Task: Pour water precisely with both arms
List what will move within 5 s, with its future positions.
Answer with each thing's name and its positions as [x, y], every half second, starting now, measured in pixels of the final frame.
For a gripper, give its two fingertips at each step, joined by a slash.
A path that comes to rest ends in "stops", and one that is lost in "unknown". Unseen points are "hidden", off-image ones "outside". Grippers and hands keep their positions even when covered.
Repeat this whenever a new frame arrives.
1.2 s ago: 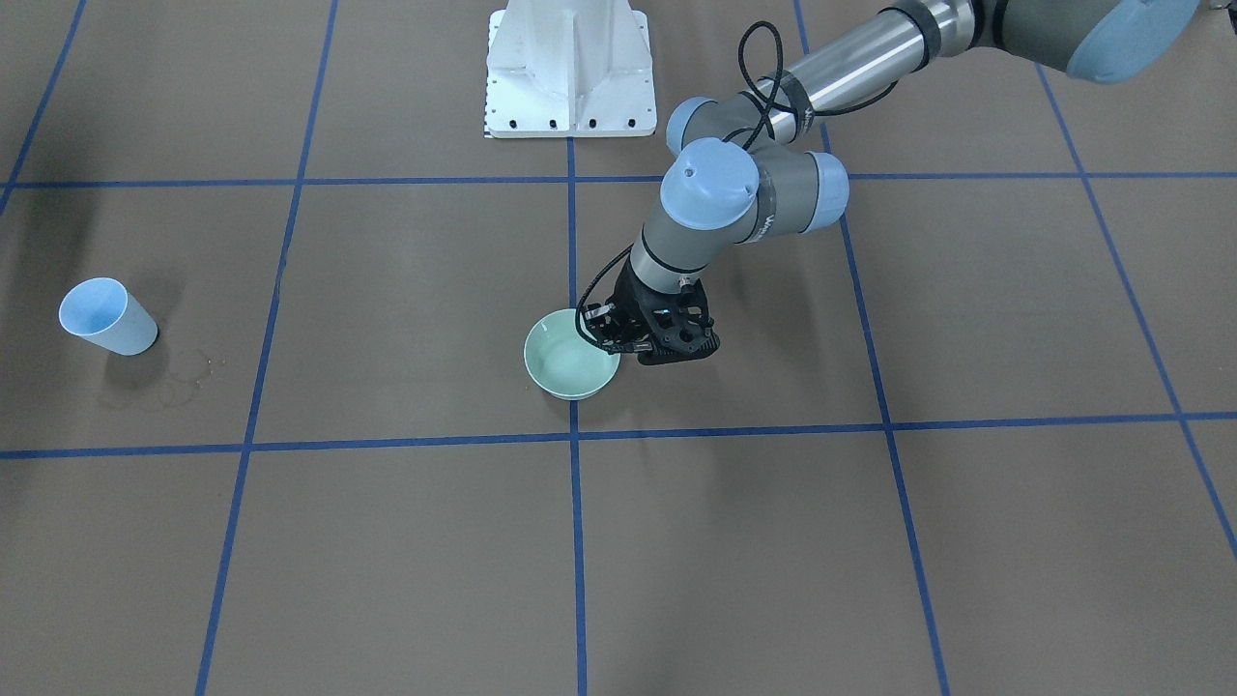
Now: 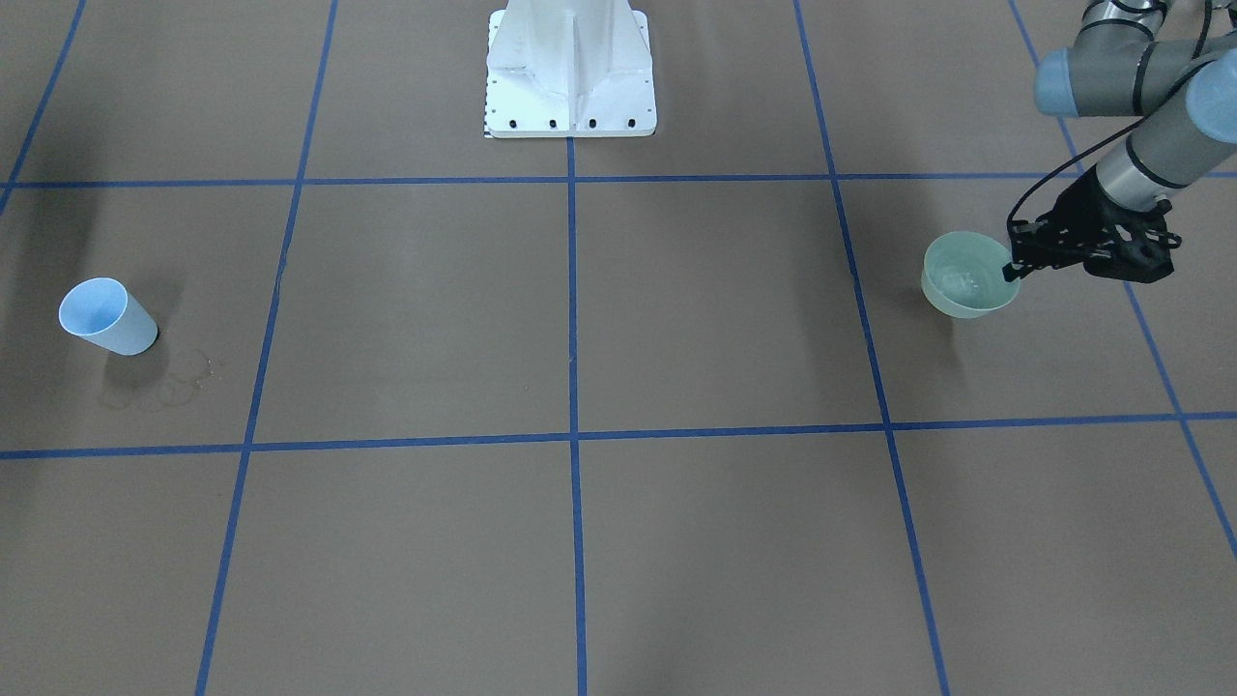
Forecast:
pale green bowl: [970, 275] [1004, 282] stops
robot's left gripper: [1007, 276]/[1006, 276] [1044, 283]/[1043, 282] [1065, 287]/[1049, 285] [1165, 284]/[1107, 278] outside/[1206, 280] outside/[1229, 251] outside/[1212, 215] outside/[1216, 222] outside/[1235, 223] stops

